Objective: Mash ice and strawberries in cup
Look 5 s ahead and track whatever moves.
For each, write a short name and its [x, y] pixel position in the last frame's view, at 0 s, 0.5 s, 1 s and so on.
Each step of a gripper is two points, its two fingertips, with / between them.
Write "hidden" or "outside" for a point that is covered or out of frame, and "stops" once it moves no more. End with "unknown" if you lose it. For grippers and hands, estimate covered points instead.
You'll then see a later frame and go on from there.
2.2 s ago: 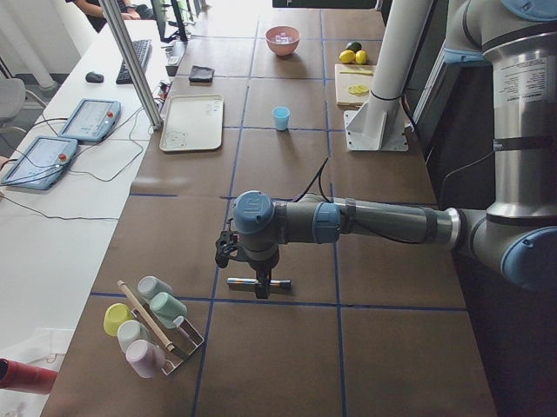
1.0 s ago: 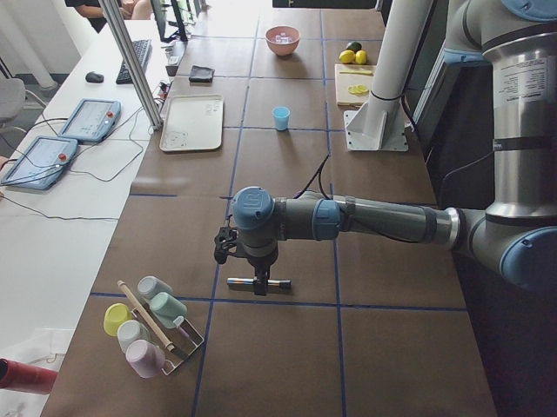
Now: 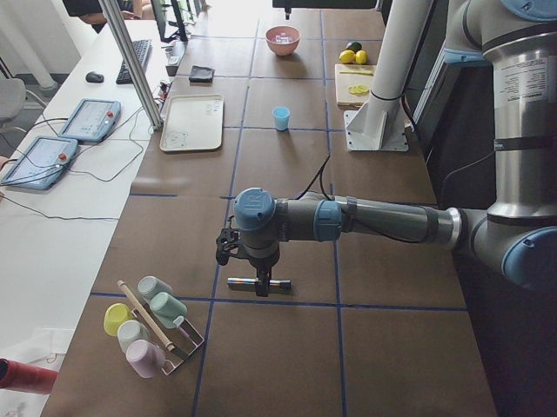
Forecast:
robot's right gripper: [287, 20]/[289, 14] [287, 30]/[291, 23] [287, 36]/[291, 29] [285, 40]/[290, 33] [283, 42]/[288, 36] [282, 43]/[288, 37] [282, 44]/[287, 39] [283, 42]/[286, 40] [279, 35]/[282, 33] [275, 47]/[277, 46] [278, 83]/[281, 81]

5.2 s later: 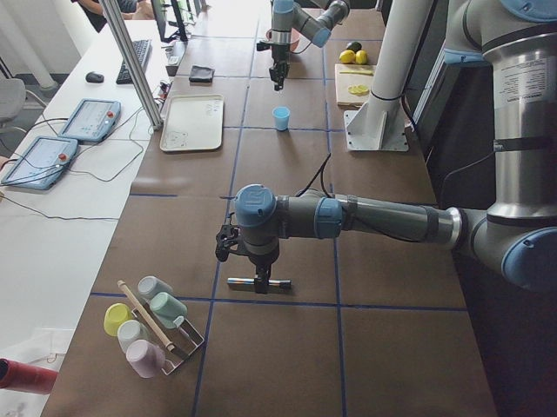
robot's right gripper: [277, 99]/[280, 97] [279, 113]/[282, 111] [280, 113]/[283, 111] [276, 106]/[285, 100] [272, 67]/[279, 61] [279, 44]/[280, 36] [286, 39]/[284, 30] stops

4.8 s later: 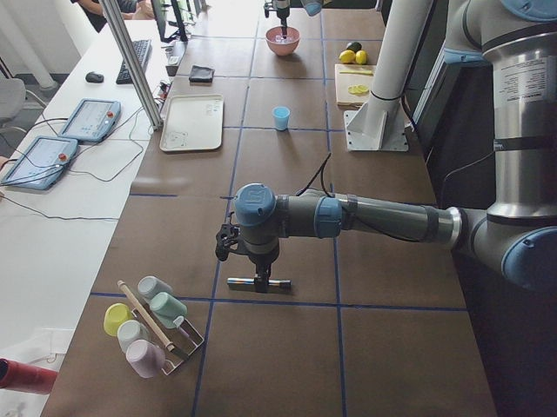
robot's left gripper: [266, 288]/[270, 257] [266, 288]/[270, 257] [266, 288]/[270, 257] [266, 287]/[270, 256] [265, 287]/[270, 256] [265, 287]/[270, 257] [265, 287]/[270, 256] [265, 287]/[270, 257] [267, 288]/[272, 258] [276, 287]/[280, 257] [284, 285]/[288, 254]
robot's right gripper: [284, 40]/[284, 32] [285, 40]/[284, 33] [284, 38]/[284, 36] [285, 39]/[285, 37] [282, 57]/[282, 55] [285, 92]/[286, 91] [284, 106]/[285, 105] [283, 109]/[286, 105] [279, 93]/[285, 86] [279, 60]/[280, 52] [277, 40]/[273, 30]

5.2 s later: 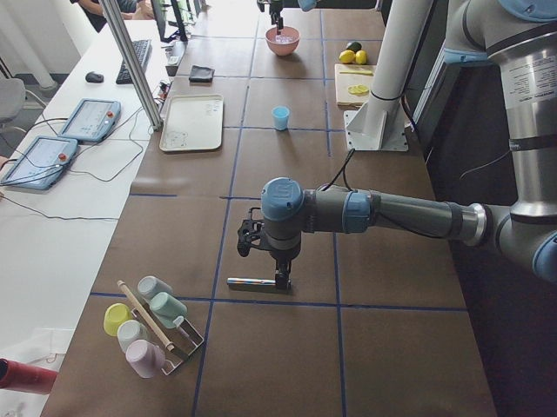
robot's right gripper: [278, 36]/[273, 27] [278, 38]/[272, 29] [280, 41]/[274, 32] [281, 43]/[275, 34] [281, 44]/[277, 37] [280, 42]/[279, 40] [277, 40]/[276, 38] [277, 55]/[277, 54] [284, 91]/[286, 89] [283, 105]/[284, 104] [283, 110]/[285, 107]

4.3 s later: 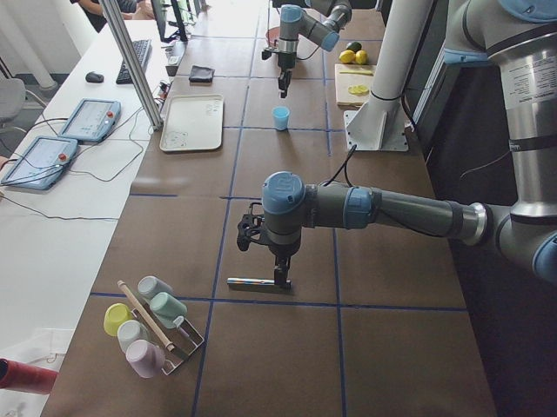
robot's left gripper: [283, 281]/[287, 251] [283, 281]/[287, 251] [283, 282]/[287, 252] [276, 270]/[283, 242] [267, 237]/[272, 213] [256, 237]/[260, 216] [262, 233]/[264, 213] [264, 234]/[266, 214] [266, 236]/[268, 215] [268, 234]/[269, 219] [269, 226]/[270, 219]
robot's right gripper: [283, 102]/[284, 100] [284, 109]/[285, 107] [282, 111]/[286, 105] [273, 81]/[279, 75] [268, 39]/[270, 34] [271, 29]/[272, 24] stops

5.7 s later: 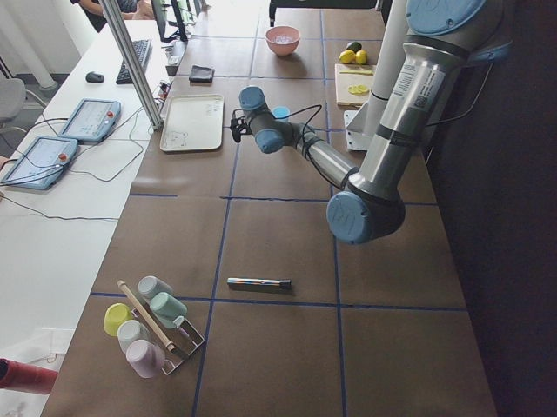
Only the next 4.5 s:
robot's left gripper: [267, 150]/[266, 144] [277, 111]/[275, 106] [281, 109]/[280, 103] [281, 112]/[279, 98] [271, 114]/[269, 99] [254, 163]/[255, 145] [240, 239]/[244, 219] [236, 279]/[239, 258] [241, 290]/[242, 270] [247, 288]/[249, 269]

